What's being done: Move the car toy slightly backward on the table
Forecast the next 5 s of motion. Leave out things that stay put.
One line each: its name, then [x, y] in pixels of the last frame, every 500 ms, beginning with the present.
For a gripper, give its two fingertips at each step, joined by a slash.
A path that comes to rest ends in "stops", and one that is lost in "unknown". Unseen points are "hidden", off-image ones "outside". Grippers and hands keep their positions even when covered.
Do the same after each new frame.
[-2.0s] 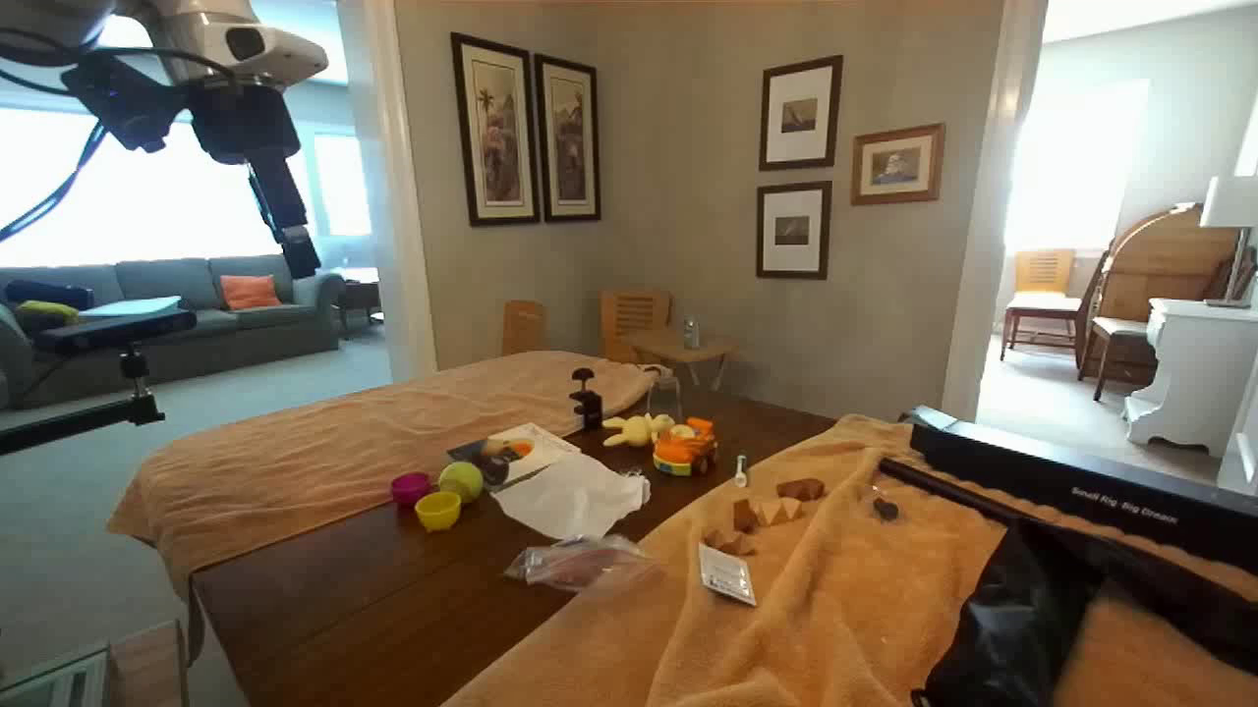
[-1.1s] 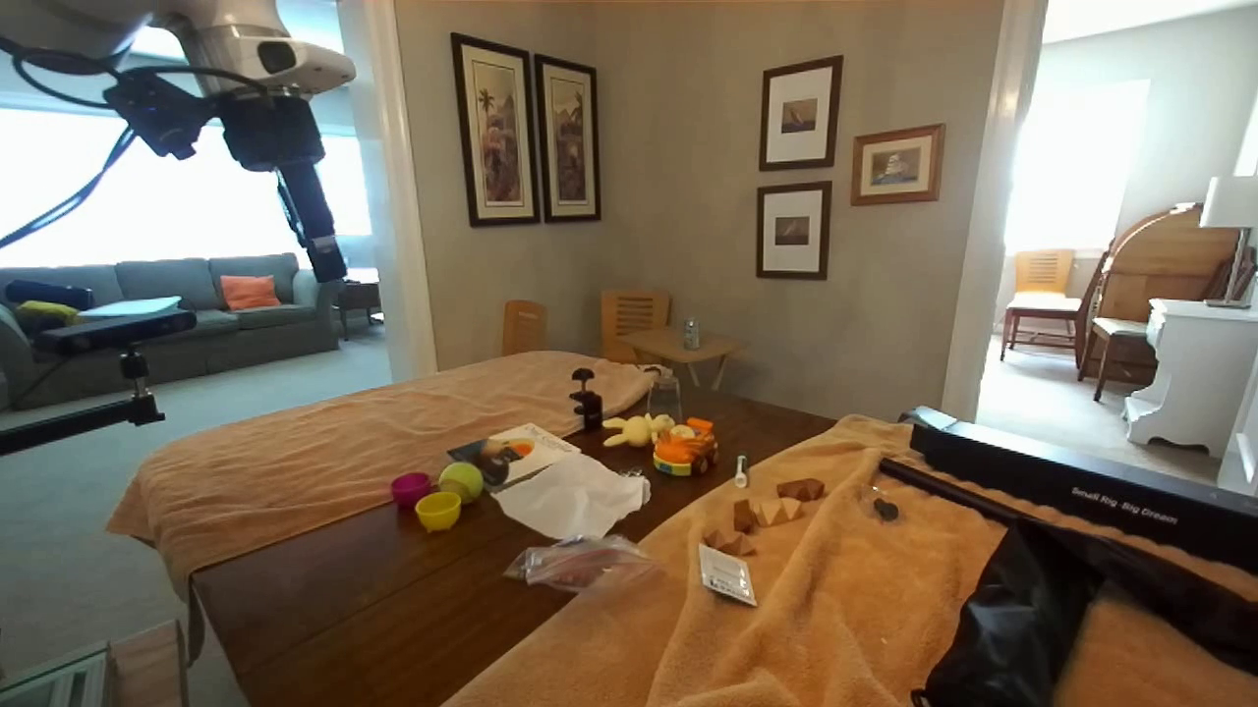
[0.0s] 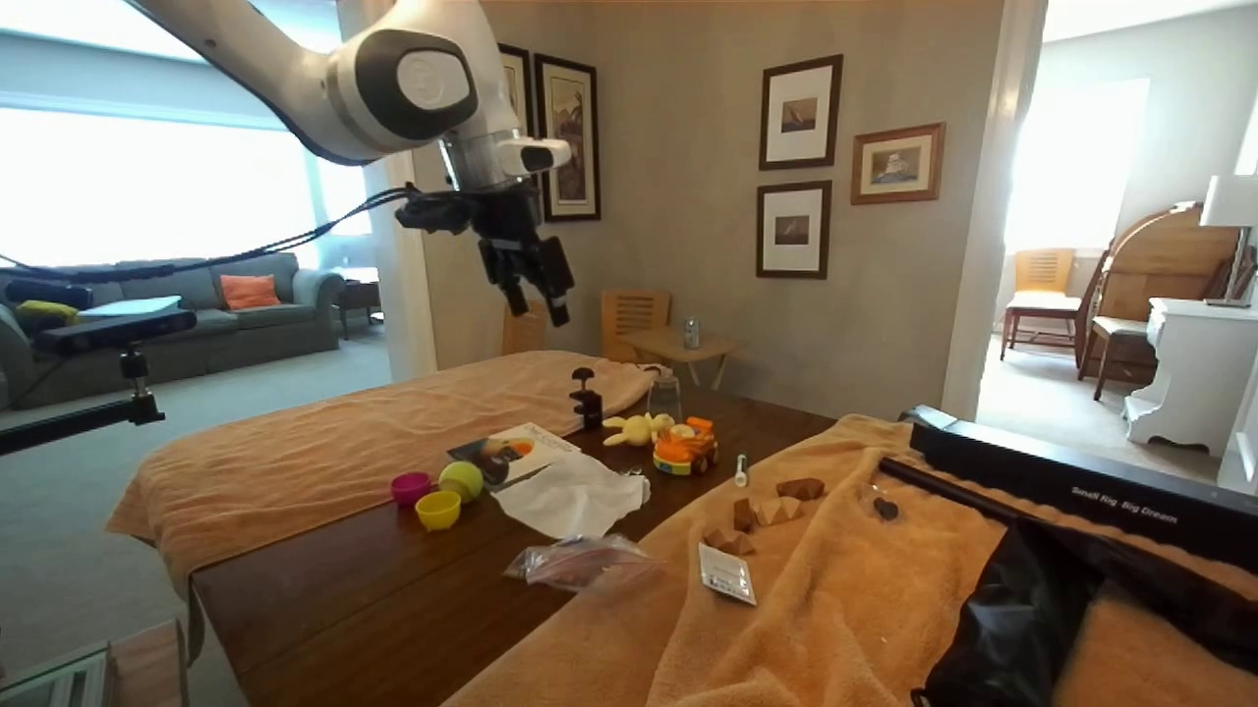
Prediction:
gripper: [560, 323]/[523, 315] [631, 326]/[593, 314] [639, 330]/[601, 318] [657, 376]/[619, 361] [672, 405]/[629, 391] [694, 422]/[651, 408] [701, 431]/[658, 416] [700, 430]/[659, 415] [701, 436]/[660, 421] stops

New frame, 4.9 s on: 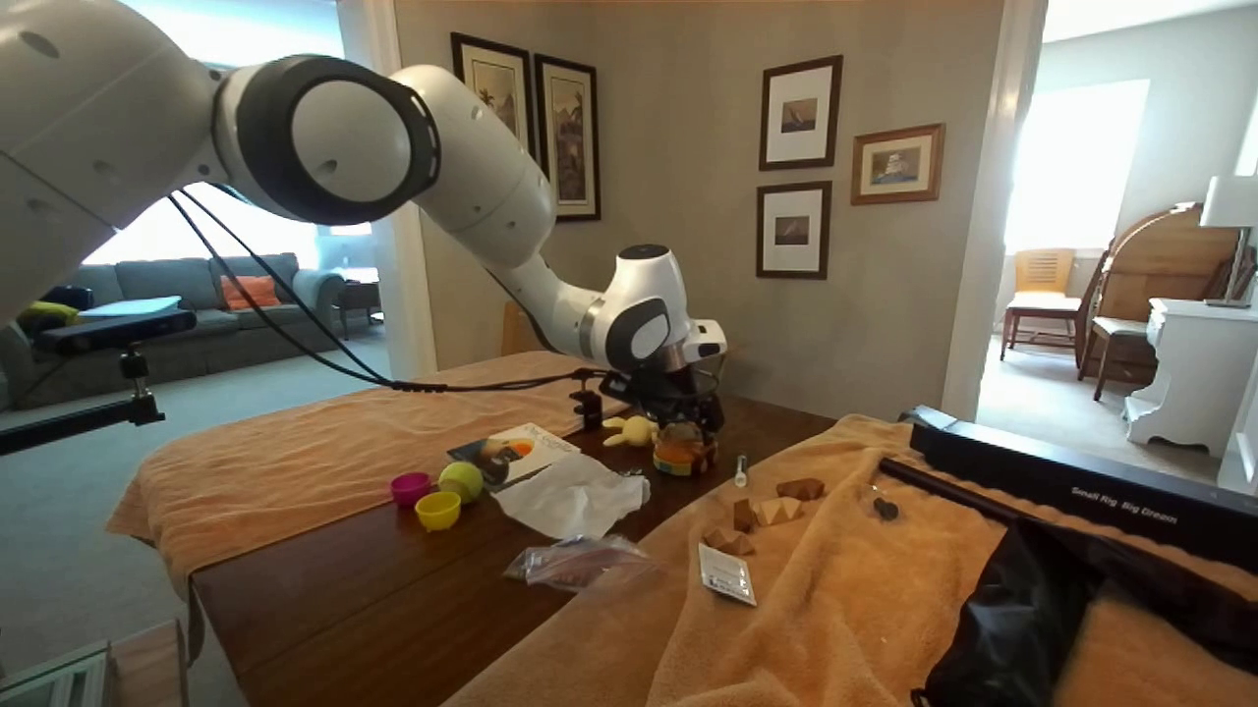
orange toy car: [684, 448] [684, 448] [685, 447] [687, 446] [685, 440] [676, 424] [668, 419] [668, 427] [676, 436] [684, 445] [670, 448]
gripper: [706, 443]/[665, 428] [707, 443]/[666, 428] [705, 448]/[663, 434] [702, 450]/[665, 437] [704, 442]/[668, 429] [686, 424]/[658, 405] [666, 424]/[653, 398] [670, 423]/[660, 396] [717, 423]/[713, 389] [697, 439]/[706, 405] [637, 457]/[657, 429]

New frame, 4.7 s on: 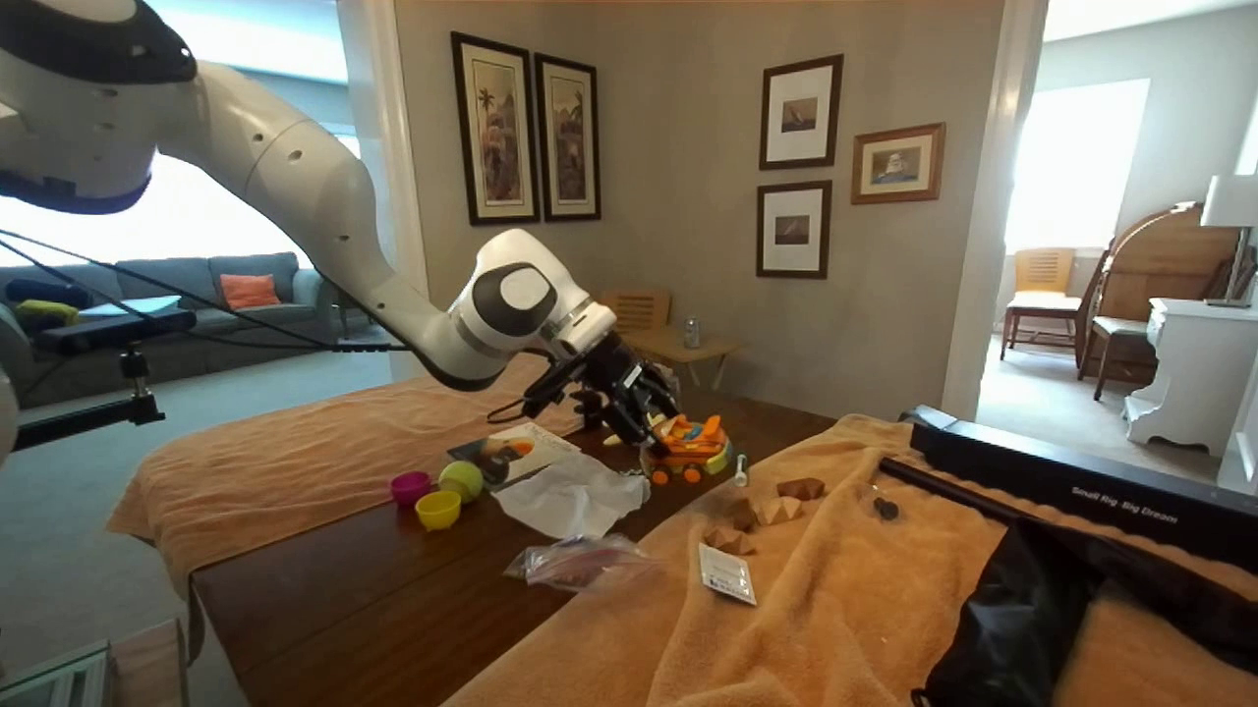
orange toy car: [688, 450] [655, 446] [622, 443] [613, 447] [607, 460] [592, 470] [591, 468] [601, 469] [606, 479] [609, 491] [609, 499]
gripper: [666, 452]/[679, 422] [613, 456]/[640, 430] [585, 438]/[625, 413] [584, 443]/[627, 418] [581, 451]/[626, 426] [558, 462]/[611, 443] [563, 455]/[618, 444] [581, 448]/[634, 448] [580, 455]/[631, 462] [589, 468]/[639, 477] [590, 480]/[639, 488]

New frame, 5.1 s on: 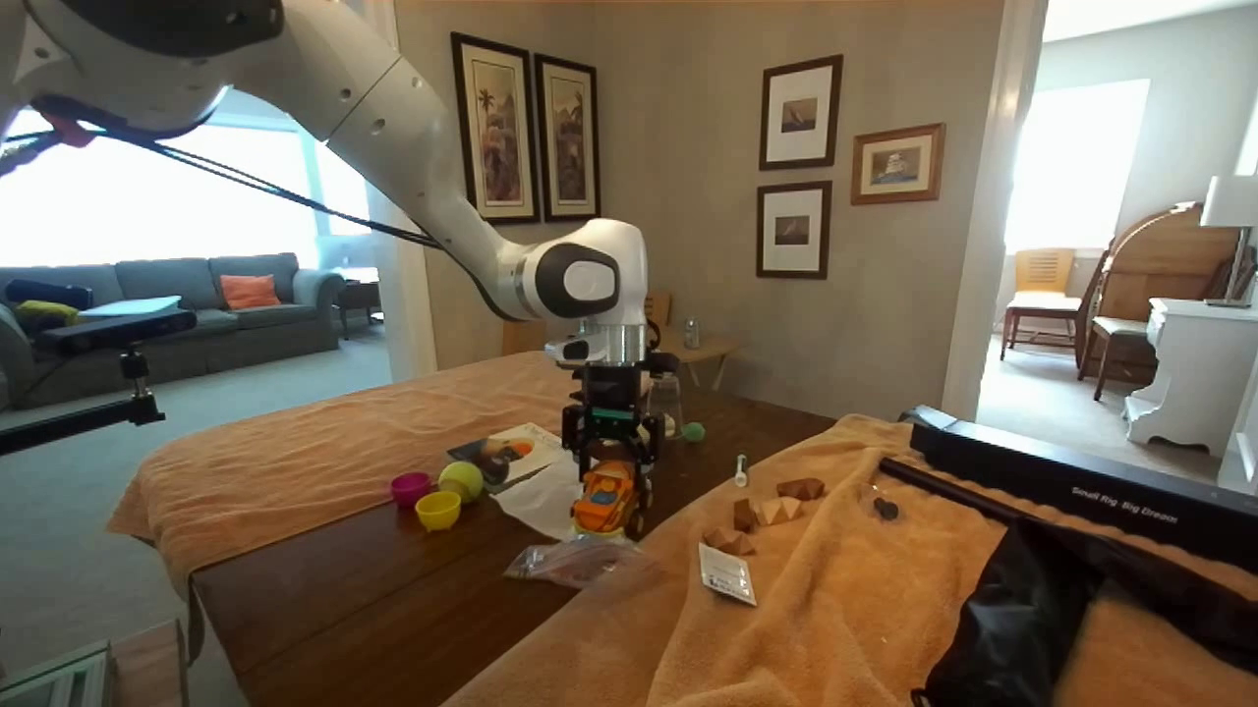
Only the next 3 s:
gripper: [588, 481]/[637, 489] [590, 487]/[638, 496] [582, 477]/[638, 482] [539, 448]/[600, 444] [496, 426]/[561, 415] [474, 416]/[538, 408] [447, 407]/[503, 402]

